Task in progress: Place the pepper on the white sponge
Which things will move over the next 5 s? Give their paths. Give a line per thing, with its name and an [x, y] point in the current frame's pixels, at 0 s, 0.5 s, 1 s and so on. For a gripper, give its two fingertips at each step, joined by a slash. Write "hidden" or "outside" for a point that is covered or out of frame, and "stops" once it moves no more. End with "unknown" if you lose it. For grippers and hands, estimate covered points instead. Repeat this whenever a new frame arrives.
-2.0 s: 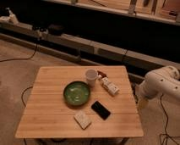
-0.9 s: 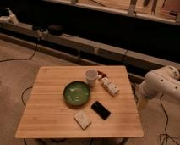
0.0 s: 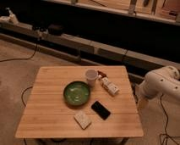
robot's right gripper: [139, 107]/[141, 88] [139, 105]/[141, 86] [143, 100]/[145, 81] [143, 100]/[145, 81] [135, 100]/[136, 80] [120, 90]/[120, 72] [121, 86]/[122, 70] [119, 84]/[120, 67] [113, 80]/[115, 63] [115, 79]/[117, 63] [113, 80]/[116, 65]

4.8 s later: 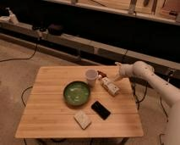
small white carton: [109, 86] [109, 86] [109, 86] [109, 87] [108, 87] [107, 88] stops
robot's right gripper: [113, 80]/[116, 64] [112, 80]/[115, 65] [111, 78]/[115, 63] [110, 77]/[114, 62] [107, 79]/[112, 65] [105, 80]/[110, 66] [105, 75]/[107, 69] [106, 74]/[107, 72] [106, 78]/[107, 69] [105, 80]/[107, 66] [106, 81]/[107, 67]

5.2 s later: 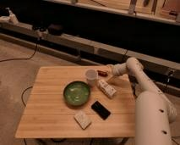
dark red chili pepper: [102, 73] [100, 74] [100, 74] [100, 71] [103, 69] [111, 72] [119, 82] [105, 97] [93, 108] [89, 113] [85, 117]
robot's right gripper: [106, 81]/[107, 68] [104, 81]/[105, 73] [105, 78]/[105, 77] [107, 73]/[108, 72] [112, 67]/[112, 66] [123, 71]/[123, 70] [128, 77]/[128, 76] [114, 91]/[113, 90] [101, 99]/[100, 98] [93, 103]/[92, 102] [93, 107]/[92, 106]

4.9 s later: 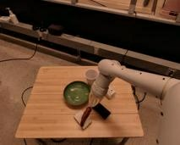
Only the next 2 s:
dark red chili pepper: [86, 117] [84, 117] [84, 119] [84, 117] [83, 110]
robot's right gripper: [93, 107]/[92, 106] [91, 107]/[90, 106] [93, 111]/[89, 106] [98, 113]/[85, 102] [99, 114]/[84, 101]

